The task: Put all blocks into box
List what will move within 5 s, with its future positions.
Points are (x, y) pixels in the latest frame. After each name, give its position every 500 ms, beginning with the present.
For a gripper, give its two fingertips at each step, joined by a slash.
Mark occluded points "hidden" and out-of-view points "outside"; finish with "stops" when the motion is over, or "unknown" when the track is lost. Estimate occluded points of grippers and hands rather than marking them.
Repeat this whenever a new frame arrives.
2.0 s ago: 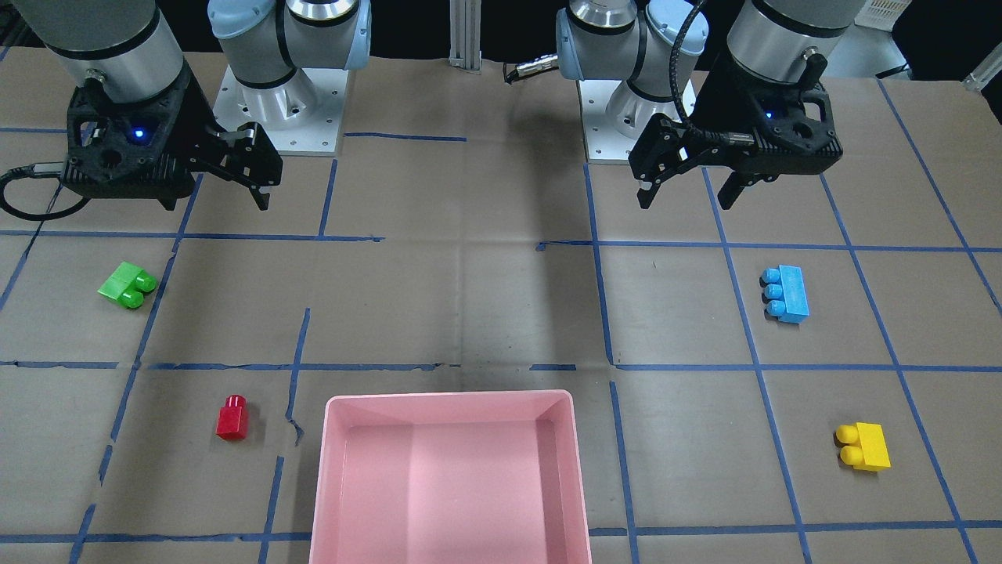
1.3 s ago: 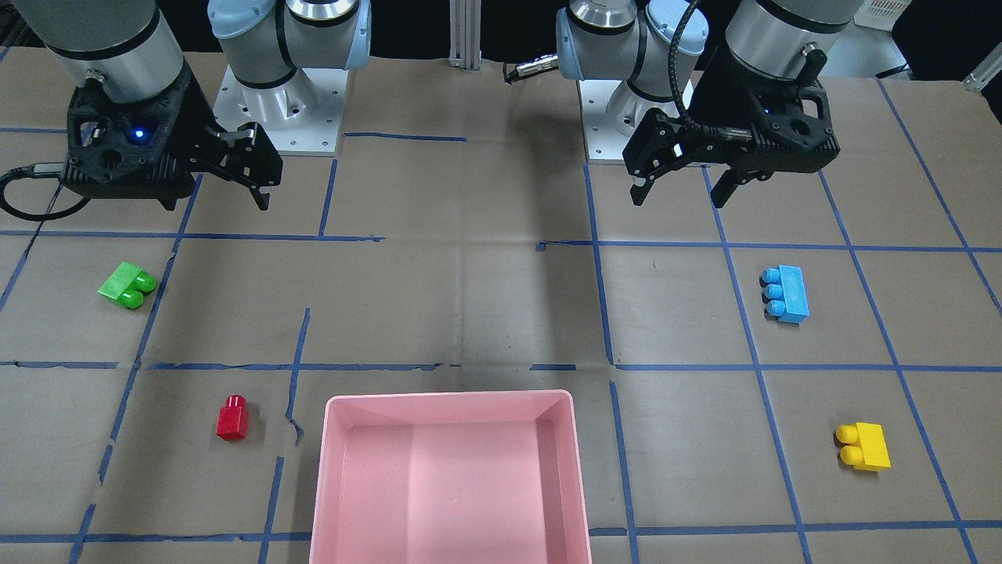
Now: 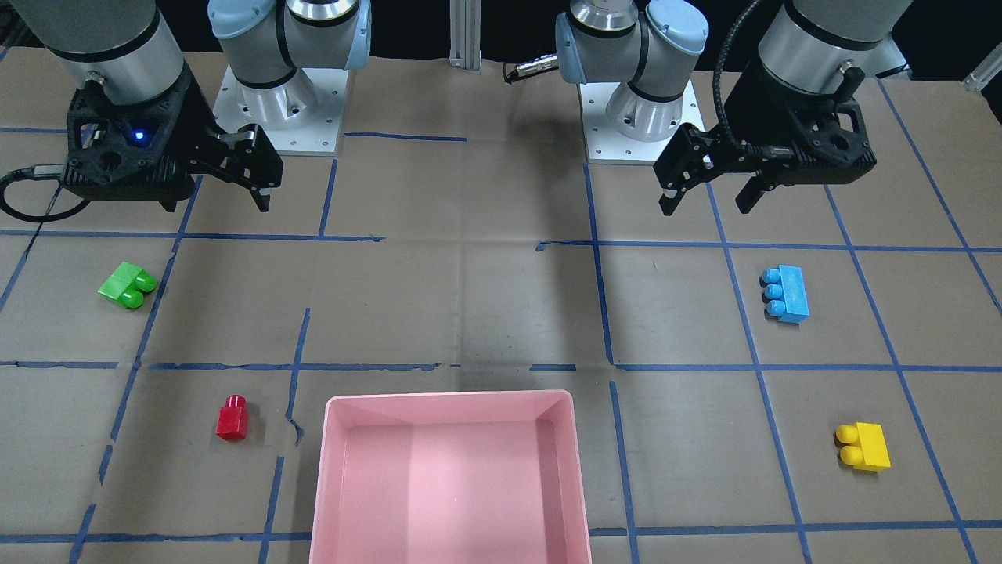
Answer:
blue block: (784, 293) (784, 293) (784, 293) (784, 293) (785, 294) (786, 294) (789, 296) (795, 298) (799, 306) (772, 343) (653, 415)
robot's left gripper: (740, 212)/(670, 214) (791, 236)/(728, 230) (846, 254)/(787, 242) (853, 295)/(799, 283) (834, 305)/(784, 294) (812, 309)/(765, 297) (803, 308)/(761, 298) (796, 307)/(764, 300) (813, 312)/(779, 304) (795, 351)/(752, 334) (678, 421)/(633, 395)
robot's right gripper: (265, 208)/(181, 207) (265, 208)/(180, 208) (247, 213)/(162, 212) (190, 216)/(104, 214) (40, 211)/outside outside (28, 227)/outside (91, 257)/(43, 237) (125, 275)/(79, 256) (134, 295)/(93, 274) (149, 296)/(109, 275)

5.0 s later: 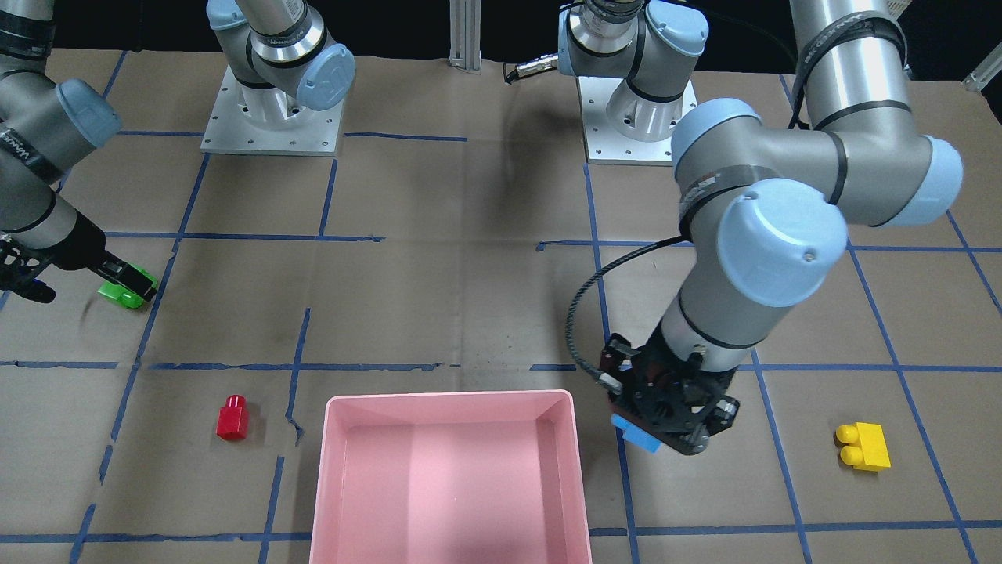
blue block: (642, 421) (548, 455) (513, 471) (509, 477) stops
green block: (127, 285) (127, 285) (124, 286) (120, 287) (116, 288) (69, 297) (76, 323) (222, 390) (369, 457) (374, 473) (370, 483)
robot's left gripper: (667, 427)/(622, 401) (558, 466)/(517, 440) (526, 482)/(487, 456) (546, 482)/(486, 443) (658, 464)/(584, 431) (804, 443)/(728, 417) (888, 430)/(819, 400) (903, 450)/(841, 426) (892, 457)/(833, 439) (882, 449)/(831, 434) (883, 443)/(843, 432)
robot's right gripper: (149, 296)/(110, 275) (146, 302)/(110, 282) (146, 302)/(112, 283) (146, 301)/(116, 284) (135, 302)/(108, 287) (78, 307)/(47, 292) (86, 333)/(43, 321) (266, 402)/(218, 393) (402, 464)/(356, 455) (419, 483)/(352, 471) (320, 486)/(248, 471)

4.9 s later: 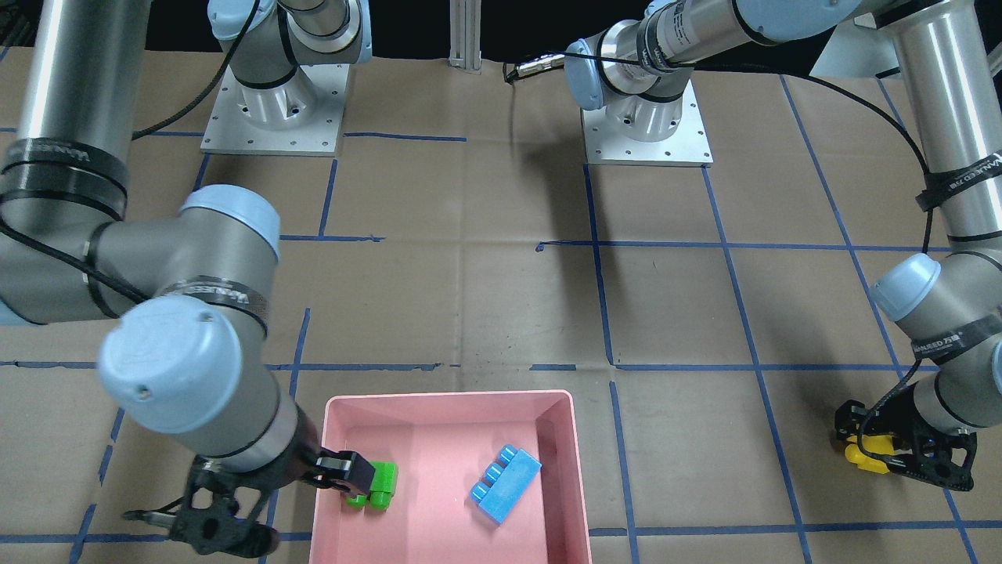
yellow block: (869, 450) (856, 438) (746, 441) (627, 452) (531, 463) (443, 446) (437, 445) (430, 444) stops
red block: (232, 417) (232, 417) (232, 417) (232, 417) (232, 417) (236, 420) (248, 431) (261, 443) (296, 452) (394, 457) (402, 457)
robot's left gripper: (880, 445)/(840, 434) (879, 430)/(836, 416) (770, 440)/(724, 418) (607, 449)/(564, 429) (524, 458)/(482, 442) (539, 458)/(476, 433) (607, 413)/(536, 393) (675, 335)/(600, 321) (705, 284)/(628, 275) (717, 220)/(638, 213) (720, 205)/(640, 199)
robot's right gripper: (354, 487)/(283, 471) (235, 465)/(158, 458) (222, 408)/(153, 404) (250, 400)/(189, 399) (258, 418)/(198, 422) (254, 418)/(206, 421) (235, 427)/(211, 428) (216, 443)/(189, 443) (324, 455)/(296, 453) (398, 459)/(349, 451) (371, 446)/(298, 432)

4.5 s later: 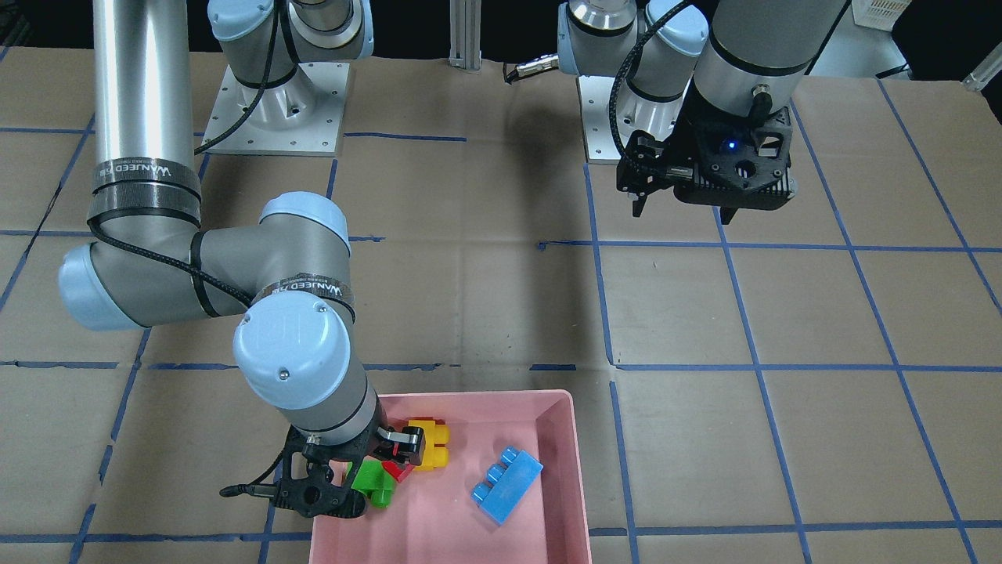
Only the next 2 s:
robot's right gripper: (399, 460)/(346, 451) (363, 440)/(289, 426) (266, 343)/(190, 320) (257, 263)/(178, 248) (267, 255)/(190, 241)

